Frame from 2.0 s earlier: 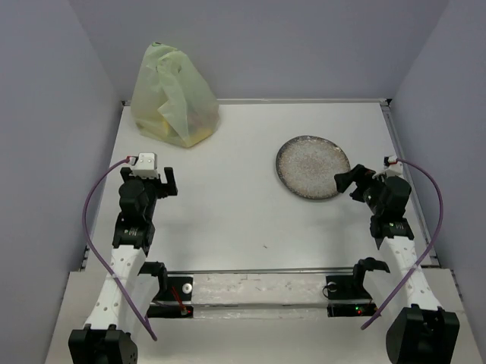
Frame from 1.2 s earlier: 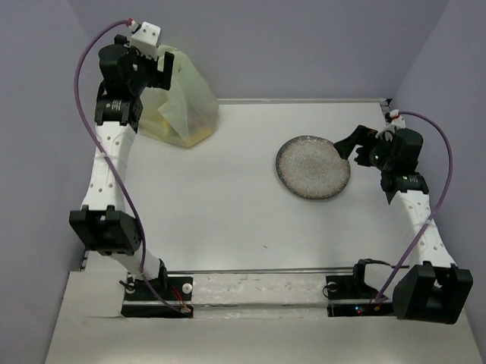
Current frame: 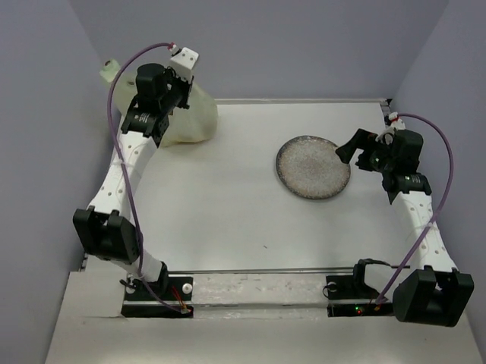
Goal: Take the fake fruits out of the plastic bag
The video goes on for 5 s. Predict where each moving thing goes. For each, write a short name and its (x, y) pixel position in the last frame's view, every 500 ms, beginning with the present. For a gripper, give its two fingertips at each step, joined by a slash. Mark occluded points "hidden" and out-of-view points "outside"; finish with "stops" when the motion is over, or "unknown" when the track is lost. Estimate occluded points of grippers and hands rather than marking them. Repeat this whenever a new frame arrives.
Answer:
light green plastic bag: (167, 107) (178, 141) (180, 143) (181, 146) (181, 145) (182, 143) (200, 175) (205, 182) (203, 184) (201, 184) (208, 178)
red lychee bunch with leaves: hidden hidden (185, 150) (185, 149) (187, 149) (192, 146) (215, 170) (220, 175) (220, 180) (218, 180) (213, 168)
yellow bananas: hidden hidden hidden (164, 143) (164, 142) (164, 140) hidden (182, 193) (185, 194) (185, 193) hidden
robot's left gripper: (188, 85)/(188, 85) (223, 130)/(223, 130) (192, 106)/(214, 131) (100, 105)/(132, 118) (103, 97)/(130, 111) (131, 96)/(131, 96) (156, 138)/(156, 138) (166, 174)/(166, 174) (165, 178)/(165, 178) (165, 177)/(165, 177) (180, 177)/(180, 177)
robot's right gripper: (336, 150)/(356, 155) (296, 152)/(316, 151) (249, 131)/(271, 127) (206, 131)/(228, 129) (184, 134)/(205, 135) (217, 131)/(217, 131) (262, 142)/(271, 142) (243, 132)/(262, 122) (200, 185)/(200, 185) (203, 179)/(203, 179) (221, 149)/(226, 148)

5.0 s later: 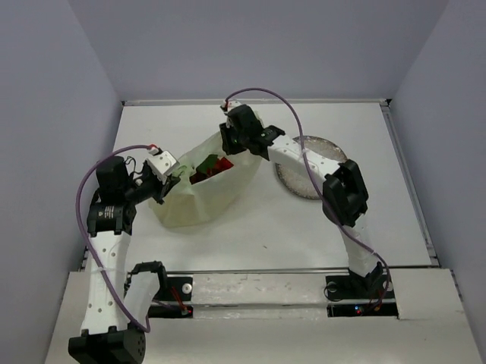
red lychee bunch with leaves: (213, 168) (216, 183) (216, 186) (216, 186) (218, 178) (200, 155) (307, 86) (305, 151) (305, 163) stops
yellow mango: hidden (219, 200) (220, 204) (225, 198) (229, 192) hidden hidden hidden (231, 188) (231, 188) (224, 190)
robot's left gripper: (180, 177)/(180, 177) (183, 181)/(183, 181) (182, 183)/(182, 183) (181, 182)/(181, 182) (176, 177)/(176, 177) (168, 165)/(168, 165) (165, 163)/(165, 163) (166, 164)/(166, 164) (167, 165)/(167, 165) (170, 165)/(170, 165) (167, 170)/(167, 170)
robot's right gripper: (221, 149)/(226, 148) (223, 213)/(233, 201) (218, 199)/(234, 183) (205, 188)/(220, 173) (215, 171)/(216, 170) (201, 149)/(201, 148) (307, 84)/(308, 84) (310, 146)/(311, 146) (311, 156)/(330, 165) (230, 139)/(250, 127) (202, 179)/(208, 174)

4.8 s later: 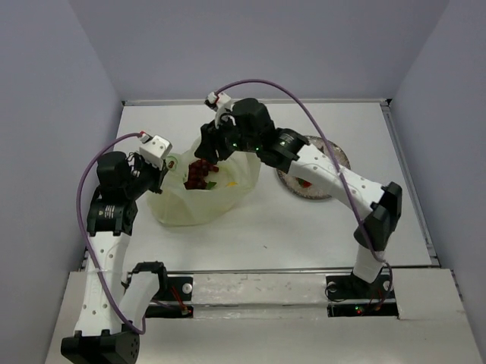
light green plastic bag: (205, 179) (207, 190) (211, 187) (212, 185) (211, 185) (211, 184) (212, 190) (213, 191) (210, 187) (208, 187) (205, 185)
yellow mango: (231, 188) (213, 194) (216, 193) (217, 191) (217, 186) (218, 187) (217, 193) (218, 195) (218, 190) hidden (217, 172)
robot's left gripper: (168, 167)/(168, 167) (175, 186)/(175, 186) (187, 195)/(187, 195) (187, 193)/(187, 193) (181, 184)/(181, 184) (179, 186)/(179, 187) (185, 198)/(185, 200) (184, 198)/(185, 199) (182, 195)/(183, 197) (180, 192)/(181, 194) (169, 168)/(169, 168)
robot's right gripper: (195, 153)/(203, 146) (228, 215)/(235, 209) (221, 203)/(242, 194) (219, 187)/(233, 184) (231, 190)/(231, 190) (225, 178)/(225, 178) (228, 223)/(234, 217) (216, 207)/(232, 196) (213, 193)/(232, 188) (216, 194)/(227, 190) (211, 184)/(220, 175)

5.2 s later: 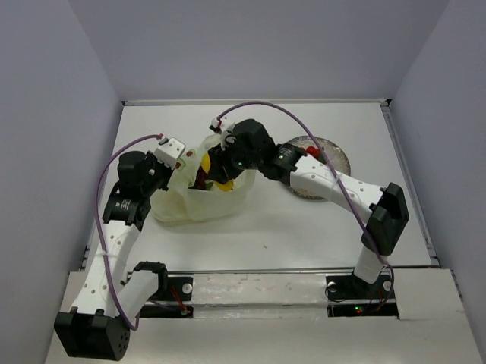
light green plastic bag: (204, 183) (208, 181) (209, 179) (210, 180) (208, 181) (207, 182) (207, 189) stops
yellow mango: (217, 172) (260, 156) (325, 167) (329, 172) stops
robot's left gripper: (169, 165)/(169, 165) (168, 165)/(168, 166) (171, 167)/(171, 167) (166, 168)/(186, 191) (143, 128)/(176, 155) (205, 152)/(220, 170) (192, 165)/(193, 167) (195, 167)/(195, 167) (196, 169)/(196, 169) (195, 166)/(195, 166) (184, 164)/(184, 164)
robot's right gripper: (208, 175)/(217, 167) (315, 96)/(328, 100) (331, 162)/(343, 166) (322, 158)/(343, 163) (301, 118)/(323, 116) (232, 161)/(238, 160) (250, 204)/(255, 203) (227, 191)/(233, 186) (220, 216)/(225, 211) (195, 212)/(208, 198) (184, 216)/(195, 202)

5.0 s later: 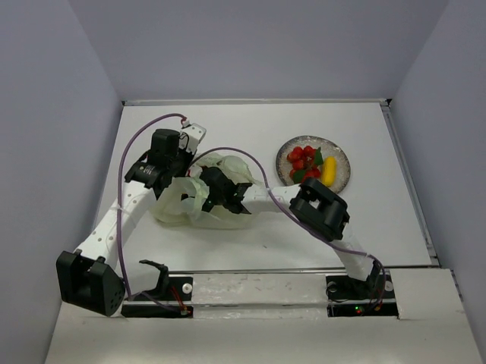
light green plastic bag: (207, 192) (207, 190) (210, 180) (213, 182) stops
yellow bananas: (183, 205) (183, 203) (203, 175) (232, 148) (224, 133) (319, 89) (345, 140) (334, 149) (334, 155) stops
dark red grape bunch: hidden hidden hidden (204, 178) (204, 176) (207, 177) (207, 180) (207, 180) (207, 180) (206, 184) (206, 188)
robot's left gripper: (185, 164)/(185, 164) (185, 162)/(185, 162) (185, 147)/(185, 147) (181, 145)/(181, 145) (182, 144)/(182, 144) (183, 144)/(183, 144) (183, 146)/(183, 146) (183, 146)/(183, 146) (184, 147)/(184, 147) (187, 150)/(187, 150) (187, 152)/(187, 152)
robot's right gripper: (184, 217)/(196, 202) (193, 214)/(199, 206) (208, 184)/(217, 174) (245, 157)/(255, 150) (236, 142)/(247, 134) (317, 106)/(330, 109) (349, 152)/(361, 156) (337, 161)/(347, 164) (337, 149)/(356, 152) (270, 124)/(274, 122) (213, 189)/(213, 189)

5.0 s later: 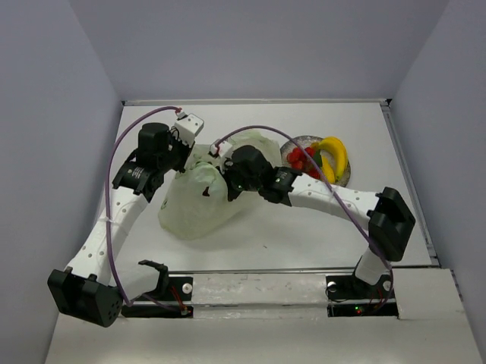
light green plastic bag: (216, 183) (214, 192) (216, 192) (211, 189) (207, 186) (209, 180) (211, 180) (215, 168) (214, 172) stops
dark red grape bunch: (206, 188) (201, 183) (201, 186) (199, 180) (198, 178) (207, 165) (230, 142) (327, 94) (333, 129) (329, 149) (327, 162)
robot's left gripper: (187, 152)/(187, 152) (193, 173)/(193, 173) (197, 174)/(197, 174) (192, 168)/(192, 168) (191, 164)/(191, 164) (184, 152)/(184, 152) (184, 146)/(184, 146) stops
robot's right gripper: (213, 190)/(213, 190) (228, 217)/(231, 213) (203, 197)/(211, 190) (189, 184)/(208, 175) (196, 173)/(196, 173) (201, 169)/(202, 168) (228, 142)/(229, 141) (322, 92)/(324, 92) (330, 128)/(332, 128) (326, 139)/(327, 139) (316, 158)/(334, 158)

